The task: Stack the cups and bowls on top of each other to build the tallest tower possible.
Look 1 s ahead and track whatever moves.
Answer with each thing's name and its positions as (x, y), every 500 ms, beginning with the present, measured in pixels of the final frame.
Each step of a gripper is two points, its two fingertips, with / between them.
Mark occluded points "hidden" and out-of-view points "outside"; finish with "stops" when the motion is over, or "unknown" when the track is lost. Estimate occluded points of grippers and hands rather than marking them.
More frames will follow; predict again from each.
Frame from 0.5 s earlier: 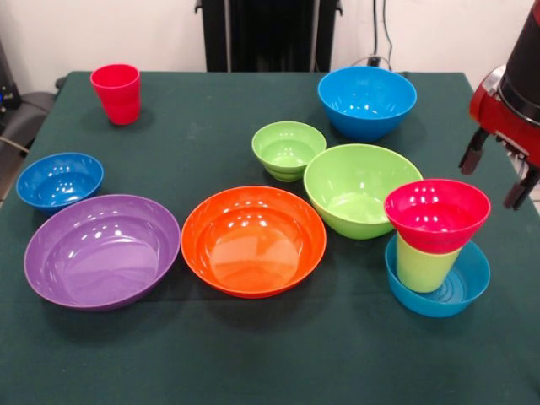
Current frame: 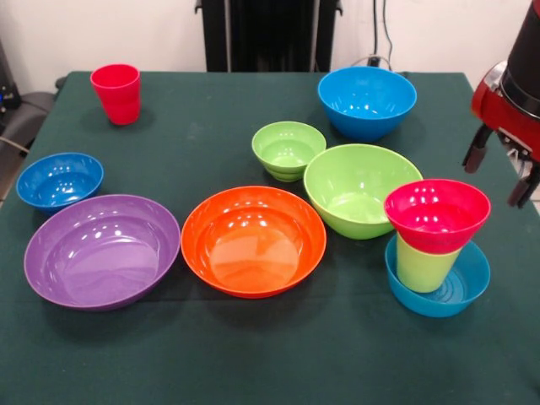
gripper: (512, 201)/(478, 175) (483, 180)/(453, 155) (442, 96)/(415, 74)

